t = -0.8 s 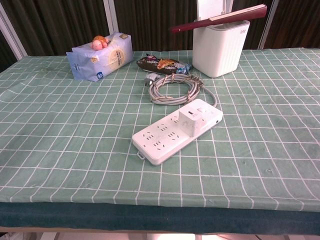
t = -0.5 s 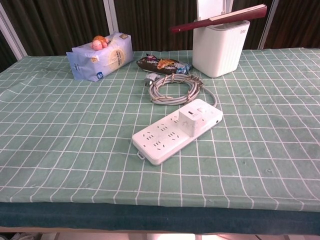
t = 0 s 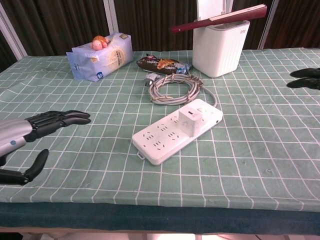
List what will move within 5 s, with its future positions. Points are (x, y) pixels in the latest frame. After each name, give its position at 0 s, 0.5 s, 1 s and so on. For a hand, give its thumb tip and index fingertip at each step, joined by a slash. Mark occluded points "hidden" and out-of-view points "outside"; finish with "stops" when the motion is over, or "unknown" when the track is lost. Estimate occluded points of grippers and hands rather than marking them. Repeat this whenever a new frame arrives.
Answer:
left robot hand: (46, 151)/(90, 121) (102, 145)/(138, 125) (123, 152)/(156, 134) (133, 158)/(166, 141) (133, 160)/(166, 143) (132, 160)/(164, 143) (131, 161)/(164, 143) (131, 161)/(164, 143) stops
right robot hand: (319, 140)/(287, 86) (262, 146)/(214, 91) (244, 144)/(201, 94) (224, 143)/(184, 96) (205, 142)/(171, 102) (196, 139)/(168, 109) (193, 136)/(170, 114) (192, 136)/(173, 118) (192, 136)/(175, 117) (193, 134)/(175, 116) (195, 132)/(177, 113)

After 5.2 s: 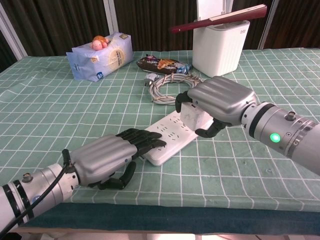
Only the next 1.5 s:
white charger plug: (193, 116) (231, 97) (281, 127) (276, 141)
left robot hand: (134, 163)/(166, 144) (128, 137)/(165, 116) (114, 138)/(145, 106) (63, 130)/(96, 93)
right robot hand: (195, 131)/(178, 111) (234, 113)/(214, 91) (290, 138)/(265, 124) (311, 125)/(293, 83)

